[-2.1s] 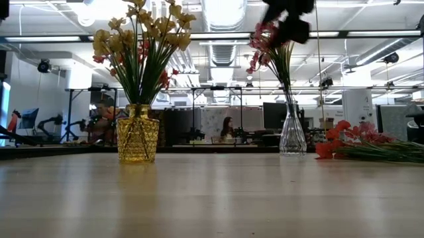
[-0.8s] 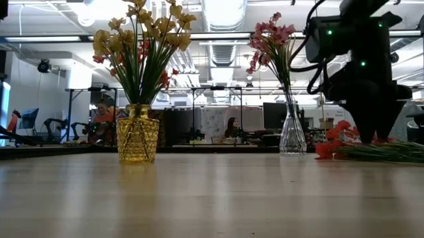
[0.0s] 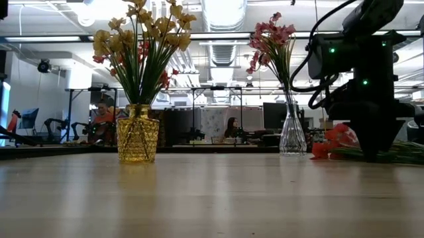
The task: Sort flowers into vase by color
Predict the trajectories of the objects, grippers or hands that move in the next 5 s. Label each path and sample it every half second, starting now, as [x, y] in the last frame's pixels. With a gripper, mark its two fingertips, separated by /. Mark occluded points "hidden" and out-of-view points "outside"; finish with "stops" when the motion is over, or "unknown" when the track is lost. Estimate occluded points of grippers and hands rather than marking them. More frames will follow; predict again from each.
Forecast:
red flower bunch: [363, 149] [350, 147] [322, 112] [292, 38] hidden hidden hidden [187, 5] [190, 6] [185, 4] hidden
robot's right gripper: [375, 161]/[383, 159] [378, 159]/[379, 158] [341, 119]/[341, 120] [292, 43]/[292, 44] outside outside outside outside outside outside outside

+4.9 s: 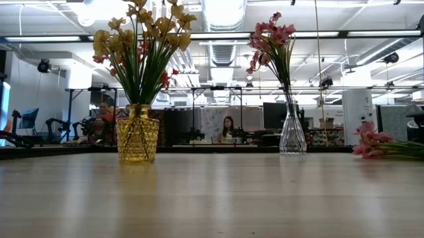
red flower bunch: hidden hidden [111, 3] [118, 3] [124, 3] [133, 4] [143, 8] [147, 14] [145, 22] [144, 31] [143, 37]
robot's left gripper: outside outside outside outside outside [139, 6]/[139, 6] [150, 26]/[150, 26] [144, 27]/[144, 27] [141, 41]/[141, 41] [140, 46]/[140, 46] [141, 47]/[141, 47]

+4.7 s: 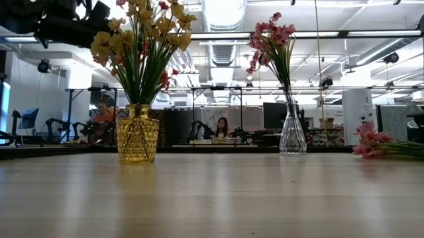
red flower bunch: [143, 35] [143, 39] [143, 43] [142, 46] [143, 48] [144, 50] [145, 52] [145, 53] [145, 54] [144, 56] [144, 58]
robot's left gripper: [141, 48]/[141, 48] [142, 48]/[142, 48] [143, 53]/[143, 53] [142, 58]/[142, 58] [143, 54]/[143, 54] [145, 60]/[145, 60] [145, 63]/[145, 63] [145, 64]/[145, 64] [144, 66]/[144, 66] stops

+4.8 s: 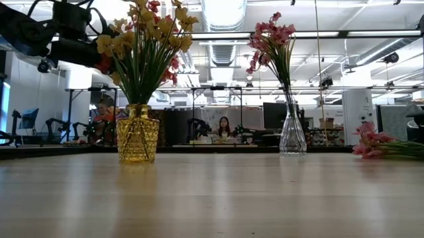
red flower bunch: [144, 58] [143, 58] [142, 59] [142, 66] [140, 75] stops
robot's left gripper: [145, 68]/[145, 68] [143, 70]/[143, 70] [143, 70]/[144, 70] [142, 71]/[144, 71] [141, 72]/[145, 72] [137, 73]/[141, 73] [135, 74]/[139, 74] [131, 78]/[138, 79] [128, 82]/[135, 83] [124, 81]/[130, 81] [119, 88]/[126, 89]

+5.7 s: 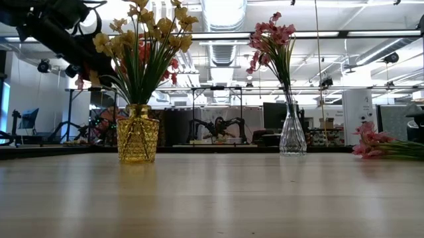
robot's left gripper: [112, 83]/[120, 82] [108, 80]/[117, 78] [100, 67]/[108, 64] [90, 49]/[99, 47] [94, 32]/[100, 24] [107, 6]/outside [118, 12]/[120, 1] [126, 3]/outside [129, 11]/[129, 0] [129, 5]/outside [130, 6]/outside
robot's right gripper: outside outside outside outside [288, 32]/[293, 46] [342, 66]/[351, 71] [386, 89]/[397, 89] outside outside [415, 142]/outside outside

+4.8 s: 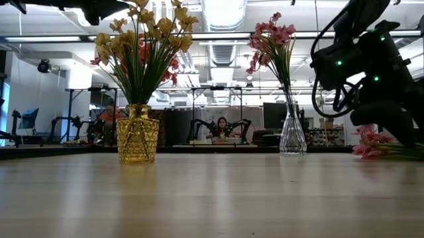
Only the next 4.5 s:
pink flower bunch: [391, 145] [391, 147] [389, 148] [374, 147] [372, 147] [372, 147] [366, 143] [360, 139] [306, 77] [272, 19]
robot's left gripper: [130, 5]/outside [131, 6]/outside [132, 6]/outside [132, 7]/outside [135, 10]/[136, 2] stops
robot's right gripper: [421, 146]/outside outside outside [406, 152]/[412, 148] [403, 142]/[419, 135] [419, 154]/outside [412, 164]/outside [419, 162]/[419, 161] [313, 104]/[313, 104] outside

